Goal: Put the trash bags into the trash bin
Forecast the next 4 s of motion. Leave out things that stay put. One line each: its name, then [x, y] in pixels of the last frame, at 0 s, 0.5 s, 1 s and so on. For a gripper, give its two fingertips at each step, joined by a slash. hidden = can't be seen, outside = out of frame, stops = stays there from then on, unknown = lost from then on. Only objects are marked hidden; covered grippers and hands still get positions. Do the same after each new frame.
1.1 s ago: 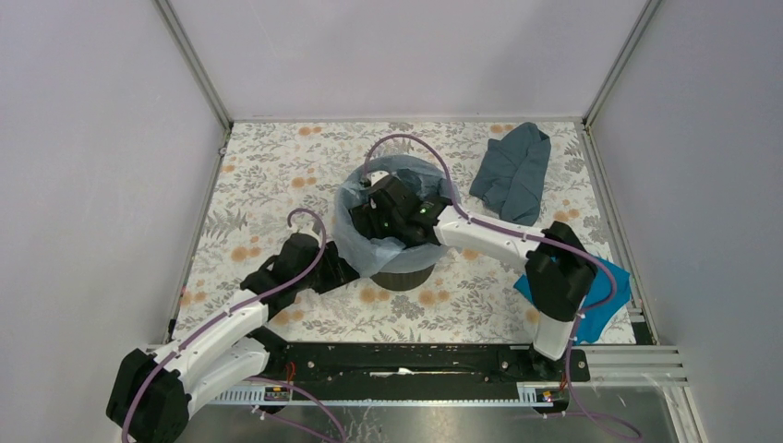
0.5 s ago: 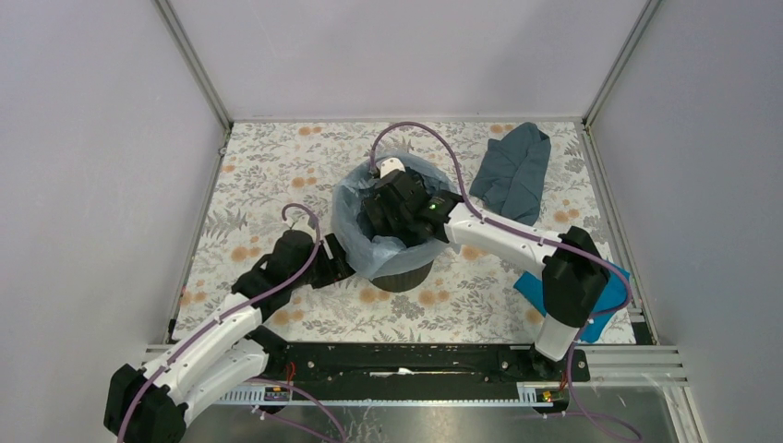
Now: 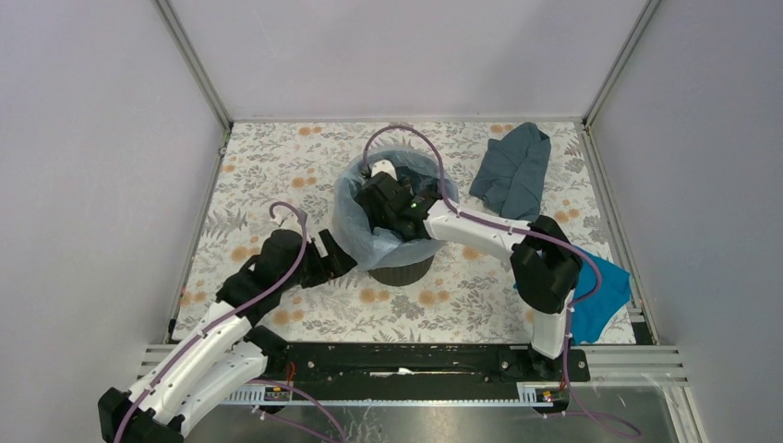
black trash bin lined with a pale blue bag: [396, 213] [396, 213] [396, 213] [390, 209] [370, 199] [298, 166] [258, 136] stops
robot's left gripper: [330, 270]/[355, 261] [318, 255]/[346, 246] [303, 235]/[334, 228] [286, 215]/[320, 213] [275, 211]/[310, 210] [259, 212]/[294, 212] [256, 214]/[290, 213] [254, 185]/[292, 184] [265, 149]/[305, 145]
robot's right gripper: [371, 226]/[402, 213] [381, 193]/[417, 176] [454, 232]/[490, 211] [431, 280]/[456, 257] [390, 267]/[410, 241] [319, 216]/[340, 193] [297, 190]/[322, 176] [379, 192]/[414, 177] [510, 177]/[553, 171]

